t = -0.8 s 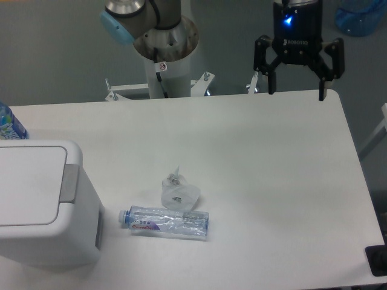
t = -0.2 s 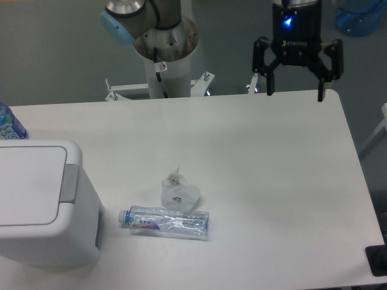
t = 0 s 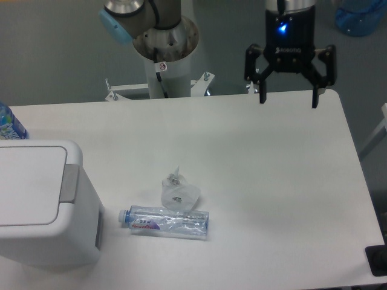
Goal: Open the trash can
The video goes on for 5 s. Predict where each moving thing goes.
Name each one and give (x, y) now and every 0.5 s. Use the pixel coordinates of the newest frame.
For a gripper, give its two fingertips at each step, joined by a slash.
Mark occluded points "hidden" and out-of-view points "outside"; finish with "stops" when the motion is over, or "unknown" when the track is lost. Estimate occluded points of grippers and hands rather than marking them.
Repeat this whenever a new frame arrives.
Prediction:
gripper: (314, 103)/(267, 99) (280, 137)/(229, 138) (219, 172)/(171, 167) (179, 187)/(129, 183) (136, 191)/(87, 184) (122, 192)/(73, 185) (121, 195)/(73, 188) (121, 197)/(73, 189) (121, 199)/(74, 191) (177, 193)/(127, 194) (250, 174)/(203, 174)

